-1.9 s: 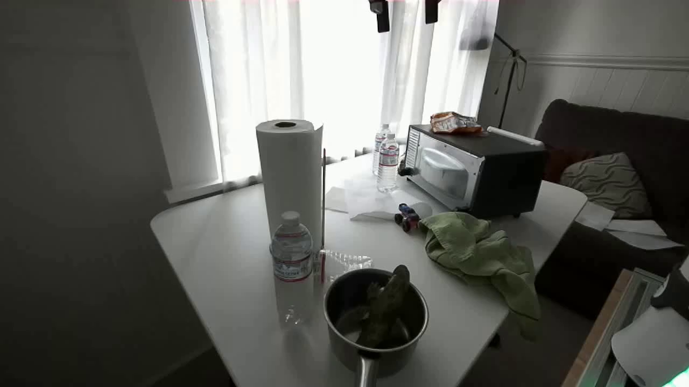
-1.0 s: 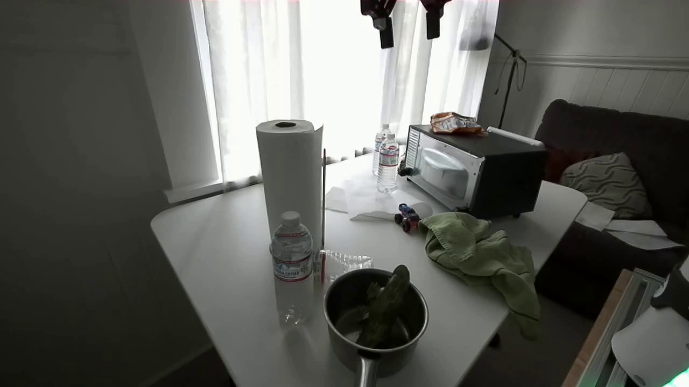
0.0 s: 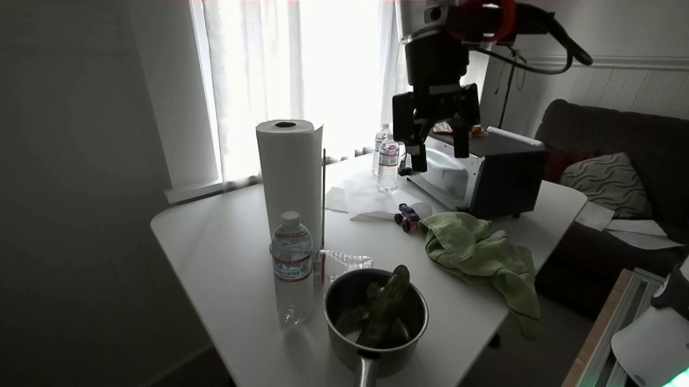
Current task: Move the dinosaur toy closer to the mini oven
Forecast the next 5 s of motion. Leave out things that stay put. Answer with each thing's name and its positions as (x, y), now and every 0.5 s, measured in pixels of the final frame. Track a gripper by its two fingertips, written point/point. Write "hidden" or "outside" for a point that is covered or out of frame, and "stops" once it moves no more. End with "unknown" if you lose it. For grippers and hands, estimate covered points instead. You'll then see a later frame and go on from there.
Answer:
gripper: (460, 157)/(422, 170) (462, 163)/(424, 177) (462, 193)/(426, 210) (455, 222)/(416, 235) (437, 244)/(406, 253) (422, 255)/(400, 262) (419, 262)/(397, 270) (411, 266)/(393, 272) (405, 268)/(392, 272) (404, 269)/(392, 272) (405, 273)/(397, 275)

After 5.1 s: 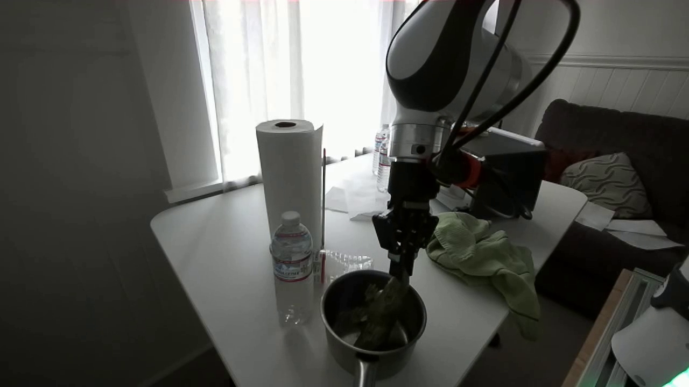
green dinosaur toy: (381, 312) (378, 309) (373, 296) (374, 261) (386, 205) (404, 180) (417, 169) (412, 165) (408, 165) (390, 162) (369, 163)
gripper: (405, 273)/(397, 275) (404, 272)/(397, 274) (402, 254)/(394, 255) (405, 215)/(396, 215) (422, 169)/(413, 166) (442, 150)/(432, 147) (457, 151)/(448, 147) (444, 153)/(436, 149) (444, 155)/(436, 151) (414, 155)/(407, 150) (388, 159)/(384, 153)

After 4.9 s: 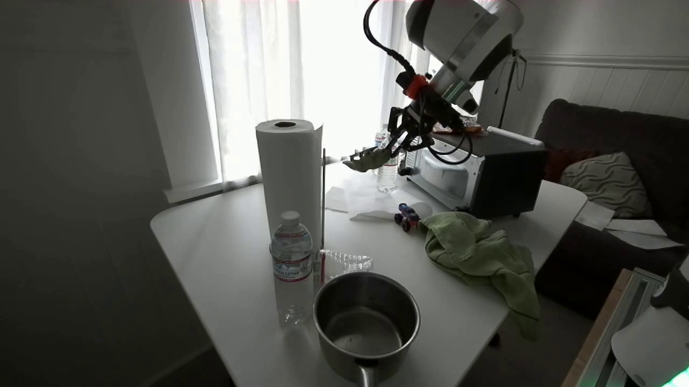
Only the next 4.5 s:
green dinosaur toy: (370, 160) (364, 171) (360, 182) (359, 186) stops
gripper: (393, 157)/(388, 152) (382, 171)/(378, 166) (379, 183)/(375, 178) (378, 186)/(375, 181) (385, 196)/(373, 182) (389, 200)/(373, 181) (390, 191)/(373, 170) (397, 187)/(372, 170) (395, 149)/(367, 133) (414, 108)/(386, 92)

